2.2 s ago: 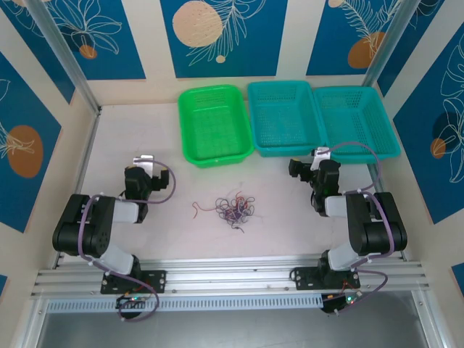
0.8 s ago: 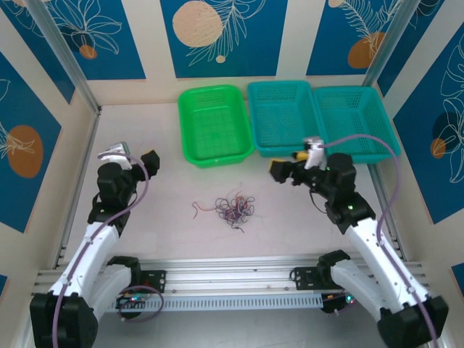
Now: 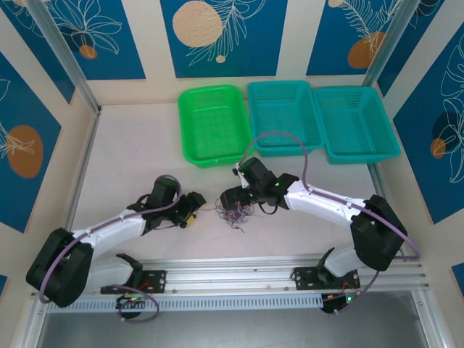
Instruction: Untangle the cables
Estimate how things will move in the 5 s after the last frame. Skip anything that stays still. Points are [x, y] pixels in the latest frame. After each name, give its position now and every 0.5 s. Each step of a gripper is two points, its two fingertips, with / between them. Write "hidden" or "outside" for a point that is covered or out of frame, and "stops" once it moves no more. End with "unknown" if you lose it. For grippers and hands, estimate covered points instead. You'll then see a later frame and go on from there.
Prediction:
red cable: [222, 208] [221, 208] [228, 192] [231, 192] [234, 202] [240, 202] [234, 204] [234, 204] [249, 197] [239, 201] [231, 212]
red cable: [239, 206] [237, 209] [269, 200] [275, 195] [268, 190] [279, 184] [274, 185] [274, 186] [293, 184] [276, 188] [268, 188]
white cable: [235, 206] [233, 207] [263, 200] [269, 198] [263, 194] [275, 188] [269, 190] [268, 190] [285, 187] [271, 191] [262, 191]
tangle of dark cables: [235, 212] [233, 213] [263, 203] [270, 202] [264, 197] [276, 190] [270, 192] [269, 193] [286, 190] [271, 194] [263, 194]
robot's left gripper: [196, 216]/[205, 204] [202, 204]/[202, 204] [166, 192]/[166, 192] [188, 192]/[190, 192] [204, 193]/[221, 211] [166, 174]/[193, 183] [212, 180]/[229, 199] [243, 189]/[244, 189] [206, 178]/[206, 178] [229, 183]/[239, 198] [242, 189]/[242, 189]
robot's right gripper: [226, 200]/[248, 192] [235, 205]/[246, 202] [274, 195]/[276, 196] [279, 190]/[279, 190] [268, 181]/[268, 181] [288, 174]/[289, 174] [277, 177]/[277, 177] [274, 177]/[274, 177] [311, 187]/[311, 187] [278, 178]/[279, 178] [272, 178]/[272, 178]

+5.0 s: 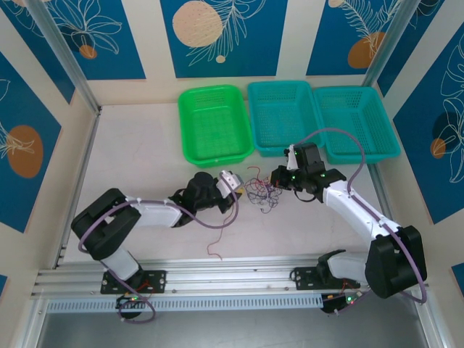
red cable: [231, 212] [222, 193] [222, 141] [222, 89] [219, 102] [215, 131] [208, 132] stops
red cable: [268, 188] [304, 199] [303, 198] [301, 198] [301, 198] [301, 198] [299, 196] [265, 195] [232, 194] [227, 191] [217, 182]
white cable: [262, 191] [296, 199] [294, 199] [293, 199] [292, 199] [292, 199] [288, 198] [261, 203] [235, 207] [231, 203] [221, 191]
tangle of dark cables: [263, 194] [296, 202] [294, 202] [293, 201] [292, 201] [292, 201] [288, 200] [261, 206] [236, 211] [232, 207] [222, 194]
robot's left gripper: [242, 189]/[242, 189] [218, 167]/[218, 167] [221, 159]/[221, 159] [212, 58]/[212, 58] [215, 83]/[215, 83] [193, 106]/[213, 109] [214, 136]/[233, 146] [209, 168]/[227, 178] [215, 181]/[225, 184] [219, 180]/[219, 180] [211, 175]/[211, 175]
robot's right gripper: [272, 178]/[273, 178] [309, 200]/[313, 205] [281, 178]/[295, 185] [281, 179]/[294, 186] [282, 180]/[298, 187] [291, 181]/[307, 191] [298, 194]/[308, 203] [255, 193]/[256, 193] [239, 197]/[240, 197] [244, 193]/[249, 192] [255, 192]/[268, 191]

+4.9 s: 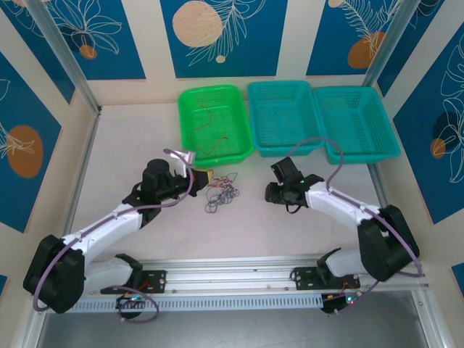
red cable: [218, 181] [217, 183] [204, 179] [201, 181] [203, 177] [212, 176] [226, 174] [228, 171] [232, 178] [235, 186] [231, 181]
white cable: [221, 191] [220, 194] [210, 191] [204, 194] [206, 192] [223, 187] [250, 181] [254, 178] [249, 181] [238, 187] [231, 194]
tangle of dark cables: [222, 194] [221, 197] [212, 194] [205, 200] [207, 198] [224, 192] [251, 183] [255, 181] [250, 184] [239, 189] [231, 196]
robot's left gripper: [210, 173]/[210, 173] [211, 177]/[211, 177] [195, 171]/[195, 171] [191, 173]/[191, 173] [194, 170]/[194, 170] [175, 163]/[175, 163] [192, 183]/[194, 183] [174, 169]/[190, 179] [214, 165]/[225, 182] [229, 184]/[229, 185] [219, 170]/[219, 171]
robot's right gripper: [270, 195]/[280, 196] [209, 194]/[225, 181] [239, 185]/[247, 182] [232, 193]/[246, 188] [192, 189]/[208, 182] [229, 182]/[230, 182] [257, 183]/[258, 183] [261, 175]/[262, 175] [254, 182]/[255, 182] [250, 186]/[251, 185] [268, 193]/[269, 193]

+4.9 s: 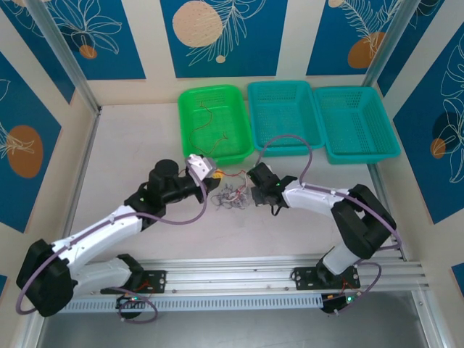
red cable: [231, 181] [230, 178] [231, 179] [228, 172] [201, 150] [207, 133] [208, 128] stops
white cable: [231, 196] [231, 189] [231, 191] [245, 181] [270, 189] [270, 189] [270, 189] [270, 189] [270, 189] [262, 188] [256, 188]
tangle of dark cables: [231, 198] [231, 191] [231, 192] [244, 183] [269, 190] [270, 190] [270, 190] [270, 190] [270, 190] [263, 190] [257, 191]
robot's left gripper: [223, 174]/[223, 174] [217, 173]/[217, 174] [220, 177]/[221, 177] [211, 171]/[211, 171] [182, 158]/[183, 158] [189, 132]/[189, 132] [200, 102]/[211, 101] [193, 109]/[214, 106] [228, 159]/[247, 170] [229, 182]/[244, 185] [228, 185]/[236, 183]
robot's right gripper: [262, 192]/[264, 192] [255, 188]/[264, 187] [228, 179]/[246, 176] [250, 182]/[256, 184] [280, 195]/[281, 196] [271, 182]/[288, 190] [274, 181]/[292, 191] [277, 183]/[295, 193] [286, 187]/[291, 190] [272, 188]/[272, 188] [268, 188]/[268, 188]

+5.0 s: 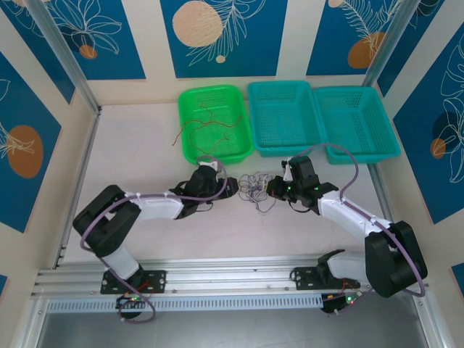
white cable: [256, 188] [256, 188] [252, 189] [241, 186] [231, 187] [223, 190] [229, 193] [229, 196] [224, 192] [196, 166] [193, 161]
tangle of dark cables: [257, 191] [257, 191] [258, 193] [263, 213] [263, 214] [280, 216] [278, 216] [278, 215] [279, 216] [291, 218] [287, 214]
robot's left gripper: [228, 185]/[237, 183] [237, 187]/[240, 185] [231, 184]/[231, 184] [197, 175]/[197, 175] [192, 177]/[192, 177] [155, 175]/[155, 175] [180, 176]/[198, 183] [225, 195]/[227, 217] [227, 198]/[227, 198] [174, 152]/[174, 152] [187, 151]/[187, 151]
robot's right gripper: [268, 188]/[268, 188] [268, 188]/[268, 188] [280, 191]/[280, 191] [288, 190]/[300, 199] [242, 188]/[262, 191] [297, 196]/[302, 200] [281, 189]/[282, 190] [276, 187]/[277, 187] [281, 188]/[282, 189] [311, 201]/[313, 203] [280, 173]/[300, 184]

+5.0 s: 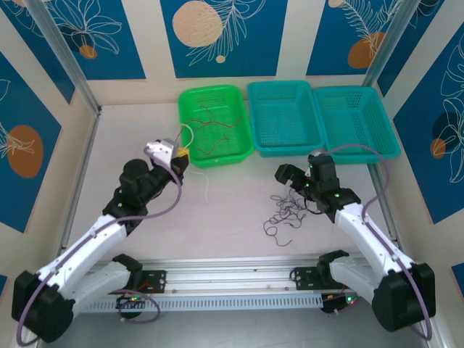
white cable: [193, 161] [252, 129] [277, 122] [278, 132] [279, 136] stops
tangle of dark cables: [287, 214] [288, 212] [288, 211] [288, 211] [276, 210] [238, 211] [235, 212] [233, 212] [228, 206] [234, 201] [239, 198]
robot's left gripper: [188, 150]/[188, 150] [259, 107]/[259, 107] [265, 105]/[283, 114] [240, 120]/[260, 136] [237, 172]/[253, 189] [209, 186]/[231, 194] [204, 197]/[223, 199] [214, 198]/[222, 197] [205, 189]/[205, 189] [176, 198]/[186, 196] [210, 185]/[221, 195]
robot's right gripper: [280, 172]/[301, 183] [289, 168]/[307, 181] [298, 171]/[316, 187] [298, 178]/[315, 194] [291, 205]/[291, 205] [239, 196]/[246, 198] [242, 196]/[252, 197] [242, 204]/[243, 204] [259, 191]/[259, 191] [290, 187]/[290, 187] [264, 180]/[264, 180]

